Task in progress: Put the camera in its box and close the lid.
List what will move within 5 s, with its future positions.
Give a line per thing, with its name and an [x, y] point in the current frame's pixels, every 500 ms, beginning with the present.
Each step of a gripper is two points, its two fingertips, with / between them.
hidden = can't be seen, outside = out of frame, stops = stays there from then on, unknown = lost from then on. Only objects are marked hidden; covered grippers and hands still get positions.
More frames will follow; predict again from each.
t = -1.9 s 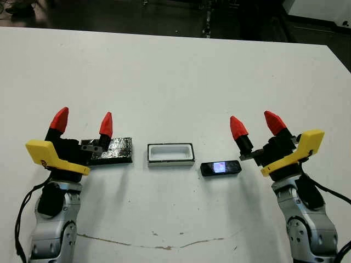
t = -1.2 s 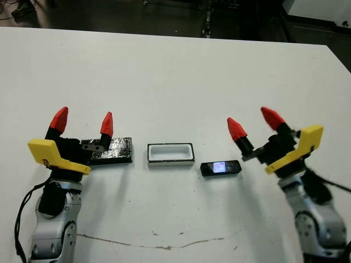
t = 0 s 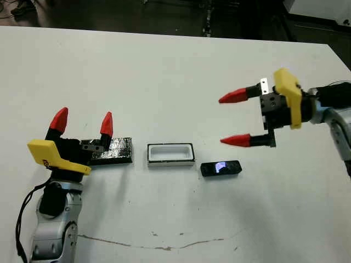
small black camera: [220, 168] [220, 168] [220, 168] [220, 168] [220, 168] [220, 168] [220, 168] [217, 160] [215, 135] [203, 124] [185, 131]
right gripper: [220, 141]/[219, 101] [220, 158]/[214, 122] [220, 168]/[213, 134] [219, 177]/[210, 143] [216, 184]/[206, 150] [213, 186]/[204, 155] [208, 179]/[204, 160] [204, 169]/[202, 155] [201, 144]/[202, 130] [189, 133]/[191, 119] [170, 141]/[172, 127]

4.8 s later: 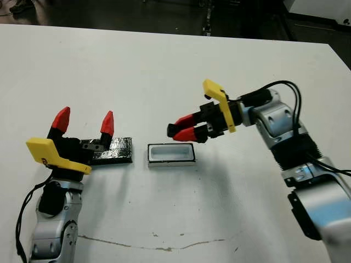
small black camera: [187, 129] [181, 135] [175, 140] [171, 145] [171, 147] [172, 148] [174, 148] [171, 152] stops
left gripper: [69, 107]/[111, 111] [68, 108]/[111, 111] [68, 108]/[110, 111] [68, 108]/[110, 112] [68, 108]/[111, 112] [68, 108]/[111, 112] [68, 108]/[110, 112] [68, 108]/[111, 112] [66, 107]/[109, 111] [63, 104]/[107, 110] [61, 100]/[106, 111]
right gripper: [173, 139]/[174, 125] [167, 144]/[168, 130] [161, 149]/[163, 135] [157, 153]/[159, 140] [156, 155]/[158, 141] [157, 155]/[159, 142] [160, 156]/[161, 142] [166, 161]/[164, 141] [181, 153]/[184, 131] [201, 138]/[215, 117] [226, 127]/[248, 111]

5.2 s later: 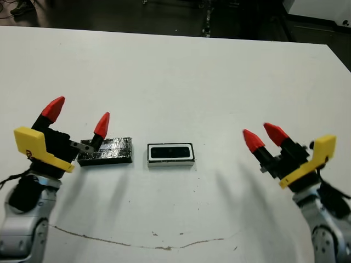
left gripper: [64, 97]/[108, 112] [79, 91]/[106, 124] [97, 101]/[99, 141] [115, 117]/[109, 155] [120, 131]/[114, 168] [121, 131]/[116, 167] [119, 129]/[116, 165] [116, 130]/[113, 165] [116, 131]/[113, 166] [114, 132]/[113, 165] [111, 134]/[113, 161]
right gripper: [243, 130]/[264, 124] [251, 132]/[260, 129] [253, 132]/[257, 131] [252, 133]/[255, 131] [251, 133]/[254, 131] [249, 133]/[253, 131] [248, 134]/[252, 132] stops

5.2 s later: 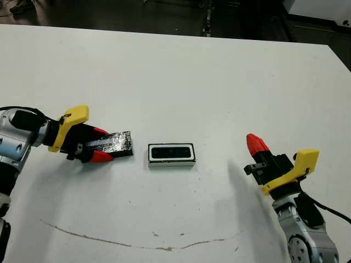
glossy black box lid: [107, 146] [116, 140] [124, 133] [140, 138] [150, 143] [155, 146] [159, 147] [160, 147] [161, 146] [166, 145] [172, 144]
left gripper: [110, 136]/[113, 158] [117, 129]/[122, 151] [124, 123]/[132, 144] [140, 127]/[147, 148] [150, 132]/[156, 155] [156, 135]/[161, 157] [160, 136]/[166, 157] [161, 136]/[167, 157] [161, 136]/[168, 157] [166, 135]/[174, 156] [171, 135]/[180, 156]

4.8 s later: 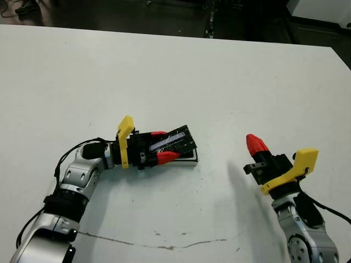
glossy black box lid: [171, 144] [173, 145] [175, 151] [175, 151] [175, 152] [175, 152] [173, 152] stops
left gripper: [170, 135]/[179, 155] [173, 135]/[182, 156] [178, 140]/[182, 163] [179, 138]/[182, 164] [179, 135]/[183, 166] [175, 134]/[179, 168] [154, 138]/[155, 173] [132, 142]/[132, 178] [100, 88]/[118, 123] [146, 89]/[166, 107] [176, 117]/[183, 124]

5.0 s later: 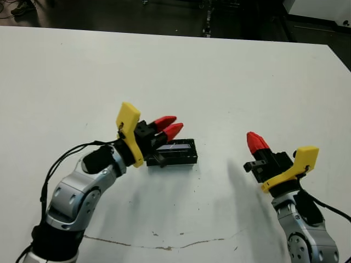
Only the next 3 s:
left gripper: [176, 117]/[183, 124] [182, 138]/[184, 141] [181, 142]/[183, 145] [184, 142]/[186, 145] [152, 109]/[155, 112] [102, 83]/[107, 85] [77, 93]/[81, 95]
right gripper: [247, 133]/[251, 131] [247, 133]/[251, 131] [246, 134]/[250, 132] [246, 134]/[250, 132] [246, 134]/[250, 132] [252, 128]/[256, 127] [260, 121]/[264, 119]

